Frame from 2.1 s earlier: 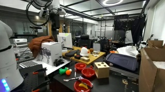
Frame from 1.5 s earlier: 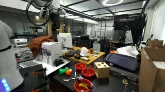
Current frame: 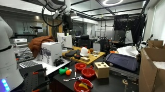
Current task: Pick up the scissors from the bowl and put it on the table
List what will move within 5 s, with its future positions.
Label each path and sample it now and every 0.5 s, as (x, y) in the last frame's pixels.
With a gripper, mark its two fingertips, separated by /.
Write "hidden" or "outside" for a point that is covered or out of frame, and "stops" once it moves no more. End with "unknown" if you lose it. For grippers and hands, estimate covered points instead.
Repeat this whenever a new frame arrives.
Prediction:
gripper: (70, 35)/(66, 36) (81, 41)/(76, 40) (87, 49)/(83, 48) (96, 53)/(93, 52) (97, 59)/(96, 56) (93, 64)/(93, 60) (92, 66)/(92, 63) (86, 69)/(87, 66) (81, 74)/(84, 70) (78, 75)/(83, 71) (75, 78)/(81, 75)

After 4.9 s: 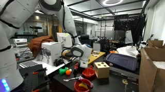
gripper: (75, 77)/(81, 74) (74, 81)/(81, 78) (76, 83)/(83, 79) (80, 80)/(87, 76) (79, 79)/(86, 76) (78, 81)/(85, 77) (77, 82)/(84, 79) (79, 83)/(85, 79) (79, 84)/(85, 80) (78, 85)/(84, 82) (80, 85)/(85, 83)

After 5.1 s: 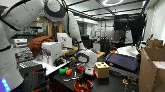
black scissors with orange trim: (85, 84) (85, 84) (85, 84) (85, 84) (85, 84) (85, 84) (85, 84) (85, 84) (85, 84) (86, 83) (87, 82)
gripper: (81, 85)/(85, 83) (84, 84)/(88, 81) (82, 82)/(87, 78) (78, 83)/(84, 80) (77, 85)/(83, 82) (77, 85)/(84, 82) (80, 85)/(86, 82) (81, 85)/(87, 82) (81, 87)/(87, 83) (83, 86)/(86, 85) (85, 85)/(87, 84)

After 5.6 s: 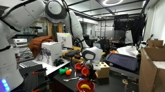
black scissors with orange trim: (88, 80) (90, 75) (92, 69) (91, 64) (88, 62) (85, 61) (81, 65) (76, 69) (69, 72) (67, 74) (66, 74)
gripper: (89, 81)/(90, 80) (89, 77)/(90, 76) (92, 69)/(92, 68) (91, 63)/(91, 62) (88, 61)/(87, 60) (84, 62)/(83, 61) (79, 66)/(79, 65) (73, 72)/(73, 70) (69, 75)/(68, 73) (68, 75)/(67, 74) (67, 75)/(67, 73)

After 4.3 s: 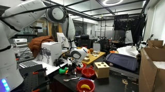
black scissors with orange trim: (68, 74) (67, 74) (66, 74) (66, 75) (65, 77) (65, 78) stops
gripper: (68, 75)/(68, 74) (67, 75)/(67, 73) (66, 75)/(66, 73) (66, 76)/(66, 74) (66, 76)/(66, 74) (67, 77)/(67, 72) (72, 75)/(72, 70) (78, 72)/(78, 67) (81, 72)/(81, 68) (84, 67)/(84, 63) (82, 59)/(80, 56)

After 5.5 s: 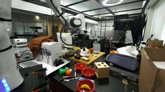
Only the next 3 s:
gripper: (84, 51)/(82, 49) (88, 46)/(85, 45) (91, 43)/(87, 42) (92, 40)/(87, 39) (93, 34)/(88, 34) (96, 31)/(88, 32) (92, 34)/(84, 33)

